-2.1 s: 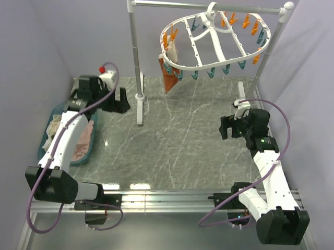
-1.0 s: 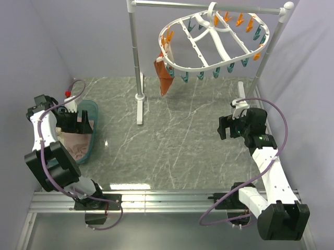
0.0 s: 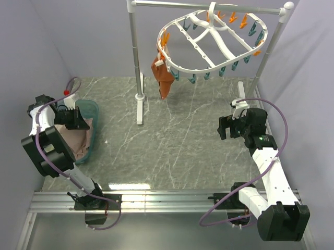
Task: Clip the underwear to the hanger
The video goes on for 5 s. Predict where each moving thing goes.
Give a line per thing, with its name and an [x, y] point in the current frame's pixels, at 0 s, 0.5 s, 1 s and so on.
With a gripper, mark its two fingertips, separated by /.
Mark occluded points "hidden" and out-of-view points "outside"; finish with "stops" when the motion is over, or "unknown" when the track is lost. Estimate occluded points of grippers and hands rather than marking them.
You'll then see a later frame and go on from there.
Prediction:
pink underwear with cream waistband: [75, 137] [103, 129] [137, 119] [146, 132] [151, 133] [156, 155] [146, 155] [146, 155] [146, 155] [148, 157] [153, 159]
rust-orange underwear: [163, 73] [164, 76] [164, 78] [167, 81] [166, 80] [168, 82] [168, 82] [169, 84] [170, 84] [171, 87] [172, 87]
robot's left gripper: [89, 127]/[89, 127] [80, 100]/[80, 100] [120, 92]/[120, 92] [136, 108]/[136, 108] [152, 123]/[152, 123] [145, 130]/[145, 130] [119, 146]/[121, 150] [146, 144]/[146, 149] [153, 172]/[151, 179] [169, 175]/[169, 175] [200, 152]/[200, 155]
robot's right gripper: [218, 130]/[234, 124] [217, 129]/[234, 124] [217, 126]/[233, 121] [217, 127]/[233, 121] [216, 126]/[232, 121] [216, 127]/[232, 121] [212, 130]/[227, 124] [211, 134]/[225, 128] [212, 135]/[226, 129] [218, 132]/[234, 128] [228, 128]/[241, 129]

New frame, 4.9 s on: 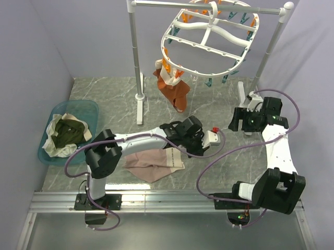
pink underwear with cream waistband: [153, 159] [153, 158] [153, 160] [153, 163] [152, 165] [150, 166] [150, 165] [151, 157] [152, 149] [152, 144] [152, 145]
robot's left gripper: [202, 155]/[202, 157] [169, 135]/[171, 141] [169, 145]/[169, 145] [168, 157]/[168, 157] [164, 168]/[162, 175] [166, 156]/[165, 163] [168, 156]/[167, 162] [170, 162]/[169, 167] [168, 151]/[168, 151] [152, 118]/[154, 123] [154, 119]/[159, 124]
robot's right gripper: [229, 127]/[243, 127] [224, 132]/[237, 132] [224, 134]/[236, 134] [224, 134]/[236, 134] [224, 134]/[236, 134] [224, 135]/[236, 135] [224, 136]/[236, 135] [224, 136]/[237, 135] [224, 136]/[237, 135] [220, 137]/[232, 137] [203, 136]/[211, 137]

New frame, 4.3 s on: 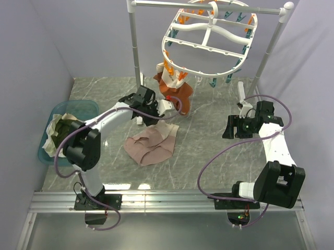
pink underwear with cream waistband: [152, 144] [152, 144] [152, 145] [152, 145] [152, 145] [157, 144] [164, 143] [166, 145] [168, 148] stops
rust-orange underwear: [174, 89] [172, 87] [171, 86] [170, 85] [169, 84] [168, 83] [168, 82] [167, 81] [166, 79] stops
robot's left gripper: [156, 121]/[157, 124] [150, 115]/[154, 121] [158, 129]/[163, 134] [155, 128]/[161, 132] [160, 136]/[165, 140] [156, 130]/[156, 130] [147, 123]/[150, 124] [144, 134]/[147, 137] [151, 152]/[152, 155] [144, 133]/[147, 136] [149, 124]/[155, 127]
robot's right gripper: [223, 136]/[235, 136] [205, 138]/[214, 138] [187, 133]/[194, 135] [174, 129]/[179, 132] [174, 131]/[174, 131] [181, 137]/[181, 137] [199, 137]/[199, 137] [203, 137]/[203, 137] [203, 135]/[203, 135] [196, 138]/[196, 138] [196, 136]/[202, 138]

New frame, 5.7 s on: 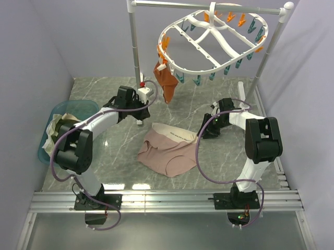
pink underwear with cream waistband: [169, 149] [169, 150] [169, 150] [166, 147] [165, 146] [169, 146] [174, 146] [179, 149] [184, 150] stops
rust-orange underwear: [165, 76] [165, 75] [165, 74] [164, 72] [165, 71] [165, 70] [165, 69] [165, 68] stops
robot's left gripper: [150, 116]/[150, 116] [151, 120]/[157, 124] [160, 127]/[162, 128] [154, 121]/[154, 121] [152, 122]/[152, 122] [151, 123]/[151, 123] [144, 137]/[144, 137] [153, 137]/[153, 137] [156, 135]/[157, 136] [155, 124]/[161, 128] [138, 108]/[148, 117]
robot's right gripper: [198, 135]/[203, 137] [197, 135]/[202, 138] [197, 135]/[202, 138] [197, 136]/[202, 138] [193, 136]/[193, 136] [203, 130]/[203, 130] [211, 137]/[211, 137] [215, 133]/[215, 133] [212, 134]/[212, 134] [208, 129]/[217, 129] [213, 117]/[224, 114]

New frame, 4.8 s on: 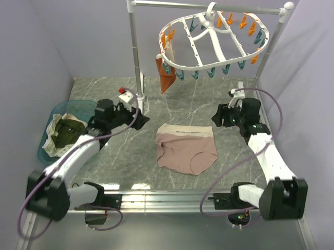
white oval clip hanger: [214, 41] [214, 41] [214, 41] [214, 41] [214, 41] [214, 41] [213, 41] [212, 41] [205, 40] [197, 39] [191, 37]
rust-orange underwear: [166, 66] [167, 66] [167, 66] [167, 66] [168, 65] [169, 63] [168, 65] [166, 67] [159, 72] [153, 72] [150, 74]
robot's left gripper: [139, 111]/[149, 119] [147, 108]/[156, 118] [158, 88]/[167, 95] [155, 66]/[161, 68] [159, 64]/[164, 65] [159, 63]/[163, 64] [163, 62]/[165, 62] [165, 63]/[165, 63] [164, 65]/[164, 65] [161, 67]/[161, 67] [162, 70]/[162, 70]
robot's right gripper: [212, 118]/[222, 116] [218, 116]/[231, 111] [220, 100]/[233, 95] [196, 105]/[206, 98] [177, 100]/[186, 93] [171, 99]/[178, 92] [165, 99]/[172, 92] [163, 94]/[169, 89] [161, 83]/[166, 79] [161, 79]/[166, 75] [161, 77]/[166, 73]

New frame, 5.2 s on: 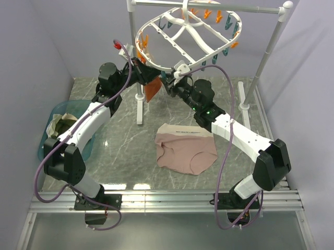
white oval clip hanger: [189, 36] [188, 35] [188, 35] [189, 35] [192, 35] [199, 36] [204, 37] stops
rust-orange underwear: [149, 77] [149, 78] [150, 77] [150, 77] [152, 75] [157, 71] [159, 70] stops
robot's left gripper: [162, 71]/[162, 71] [157, 76]/[160, 77] [159, 74]/[165, 77] [161, 69]/[169, 72] [167, 68]/[170, 69] stops
robot's right gripper: [161, 77]/[165, 74] [162, 73]/[164, 71] [162, 75]/[164, 73] [162, 75]/[165, 73] [164, 75]/[166, 73] [163, 80]/[170, 75] [171, 111]/[178, 103] [168, 132]/[175, 126] [154, 128]/[164, 123] [162, 134]/[165, 132] [176, 128]/[176, 128]

